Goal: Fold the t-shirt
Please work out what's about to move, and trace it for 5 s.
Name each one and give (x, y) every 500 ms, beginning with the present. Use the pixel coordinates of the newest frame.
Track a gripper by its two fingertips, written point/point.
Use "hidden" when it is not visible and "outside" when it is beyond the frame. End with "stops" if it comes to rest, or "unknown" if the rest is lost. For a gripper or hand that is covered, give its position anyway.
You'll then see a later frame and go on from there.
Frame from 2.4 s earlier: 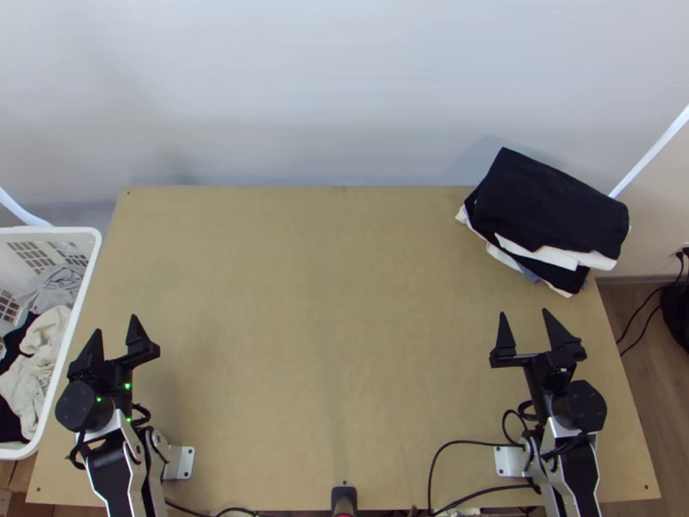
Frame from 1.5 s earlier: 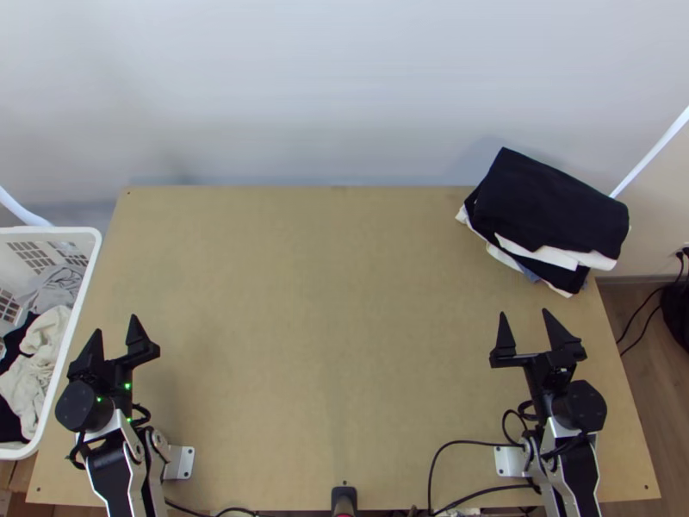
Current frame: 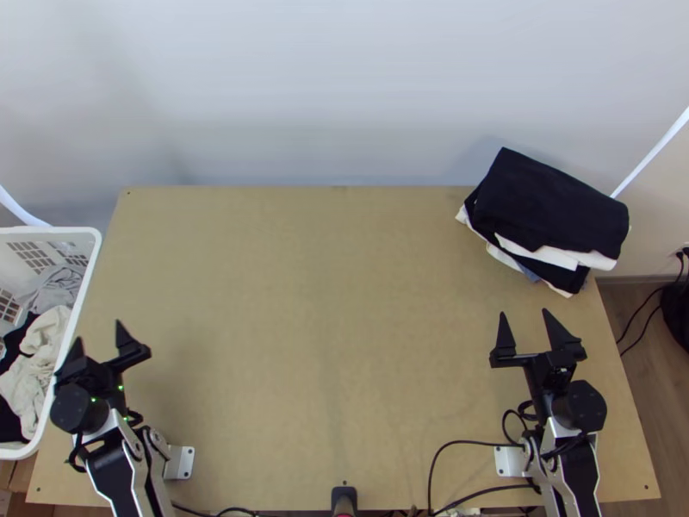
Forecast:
cream t-shirt: (31, 366) (31, 366) (31, 366) (31, 366) (31, 366) (32, 364) (17, 357) (13, 330) (6, 347) (26, 346) (37, 289)
robot's left gripper: (104, 325)/(104, 325) (37, 313)/(37, 313) outside (16, 348)/(16, 348) (50, 361)/(50, 361) (49, 352)/(49, 352) outside outside outside outside outside

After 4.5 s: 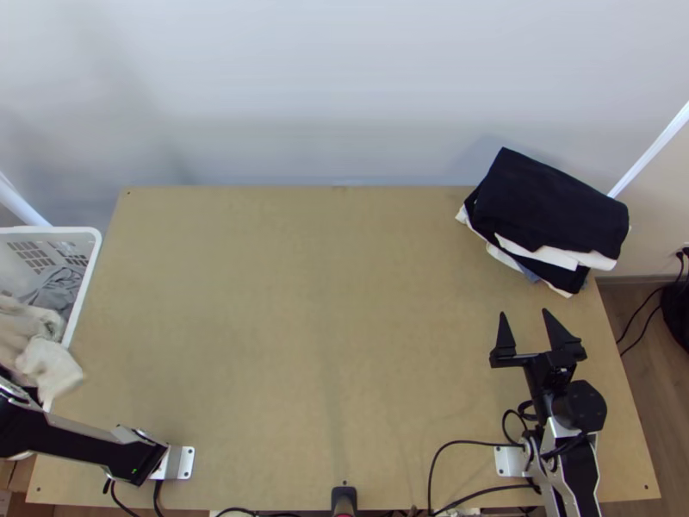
cream t-shirt: (26, 346) (37, 289) (177, 289) (251, 299) (285, 312) (300, 316) stops
robot's left gripper: outside outside (222, 248)/(222, 248) (308, 302)/(347, 330) (407, 322)/(407, 322) (387, 269)/(387, 269) (270, 235)/(270, 235) (187, 264)/(187, 264) (167, 281)/(167, 281) (169, 282)/(169, 282) (143, 284)/(143, 284)
robot's right gripper: (524, 309)/(524, 309) (524, 309)/(524, 309) (524, 309)/(524, 309) (524, 309)/(524, 309) (524, 309)/(524, 309) (524, 309)/(524, 309) (524, 309)/(524, 309) (524, 309)/(524, 309) (517, 309)/(517, 309) (473, 277)/(473, 277) (359, 236)/(359, 236)

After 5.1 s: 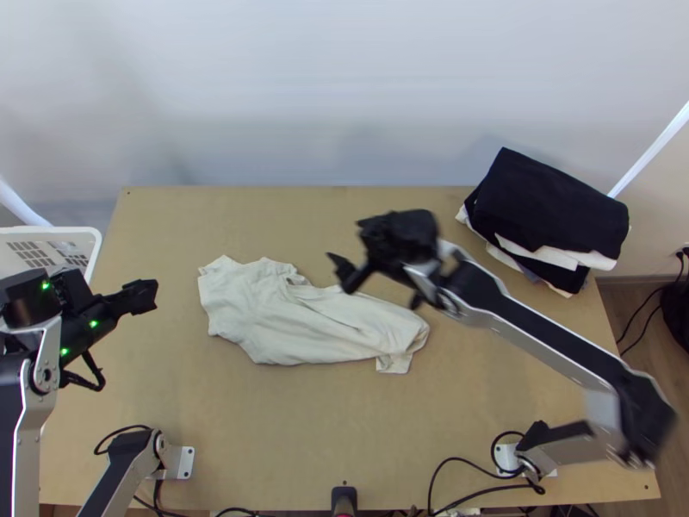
cream t-shirt: (300, 316) (300, 316) (300, 316) (300, 316) (300, 316) (304, 312) (308, 309) (313, 304) (324, 296) (331, 291) (331, 291)
robot's left gripper: (141, 286)/(141, 286) (132, 291)/(132, 291) (132, 297)/(132, 297) (133, 298)/(133, 298) (134, 299)/(134, 299) (133, 296)/(133, 296) (138, 297)/(138, 297) (148, 293)/(148, 293) (178, 291)/(178, 291) (229, 270)/(229, 270) (246, 262)/(246, 262)
robot's right gripper: (339, 234)/(339, 234) (285, 233)/(285, 233) (271, 243)/(271, 243) (266, 263)/(266, 263) (267, 266)/(267, 266) (266, 265)/(266, 265) (266, 229)/(266, 229) (293, 235)/(293, 235) (344, 204)/(344, 204) (364, 210)/(364, 210) (361, 211)/(361, 211)

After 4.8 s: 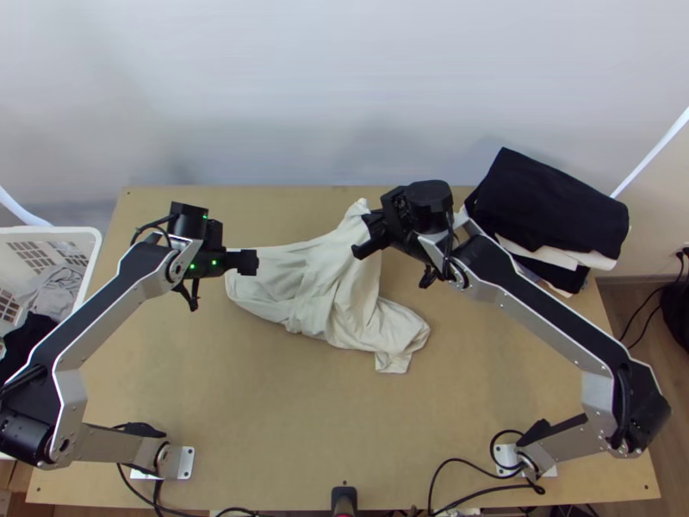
cream t-shirt: (331, 291) (331, 291) (331, 289) (331, 288) (318, 293) (308, 295) stops
robot's left gripper: (245, 260)/(245, 260) (249, 258)/(249, 258) (262, 258)/(262, 258) (260, 258)/(260, 258) (225, 261)/(225, 261) (192, 269)/(192, 269) (189, 275)/(189, 275) stops
robot's right gripper: (362, 210)/(362, 210) (359, 209)/(359, 209) (357, 202)/(357, 202) (352, 200)/(352, 200) (356, 198)/(356, 198) (356, 194)/(356, 194) (347, 194)/(347, 194) (344, 218)/(344, 218) (342, 228)/(342, 228) (333, 231)/(333, 231) (331, 235)/(331, 235)

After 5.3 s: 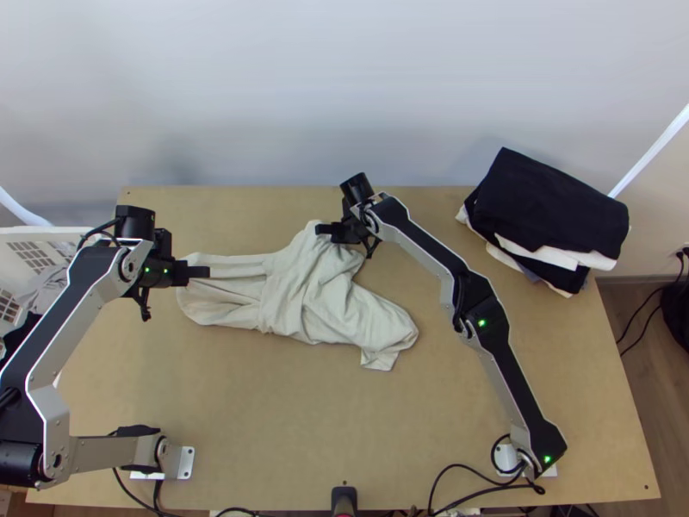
cream t-shirt: (304, 295) (302, 265) (300, 235) (301, 218) (315, 255) (328, 292) (339, 320) stops
robot's left gripper: (188, 273)/(188, 273) (180, 261)/(180, 261) (142, 212)/(142, 212) (81, 169)/(81, 169) (8, 153)/(8, 153) (115, 267)/(115, 267) (188, 286)/(188, 286) (214, 269)/(214, 269) (212, 250)/(212, 250) (196, 266)/(196, 266) (199, 283)/(199, 283)
robot's right gripper: (332, 236)/(332, 236) (364, 170)/(364, 170) (388, 138)/(388, 138) (448, 68)/(448, 68) (518, 75)/(518, 75) (517, 177)/(517, 177) (464, 215)/(464, 215) (426, 206)/(459, 214) (427, 213)/(427, 213) stops

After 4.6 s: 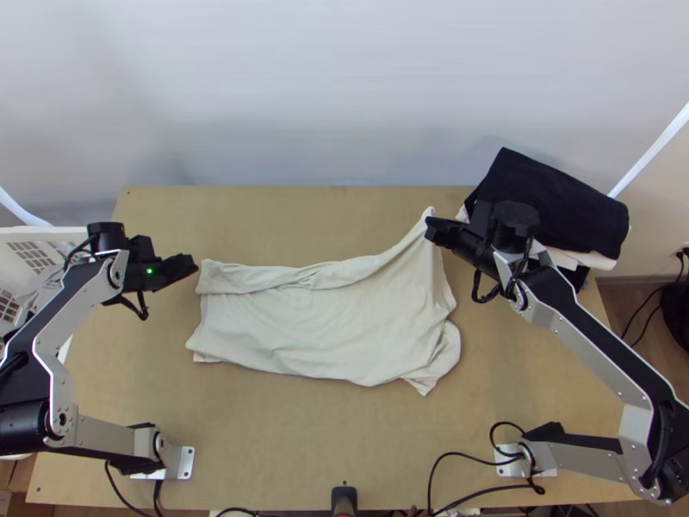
cream t-shirt: (336, 317) (336, 317) (336, 317) (333, 312) (325, 288) (326, 261) (339, 284) (349, 308) (344, 335) (339, 361) (335, 383)
robot's left gripper: (195, 269)/(195, 269) (201, 285)/(201, 285) (210, 287)/(210, 287) (198, 261)/(198, 261) (134, 211)/(171, 199) (64, 158)/(107, 139) outside outside (83, 280)/(112, 272) (130, 301)/(168, 292) (159, 272)/(192, 259)
robot's right gripper: (426, 214)/(426, 214) (423, 216)/(423, 216) (407, 212)/(438, 219) (409, 217)/(442, 225) (473, 192)/(481, 195) (526, 108)/(526, 108) outside outside (557, 281)/(557, 281) (471, 271)/(508, 274) (440, 239)/(467, 246)

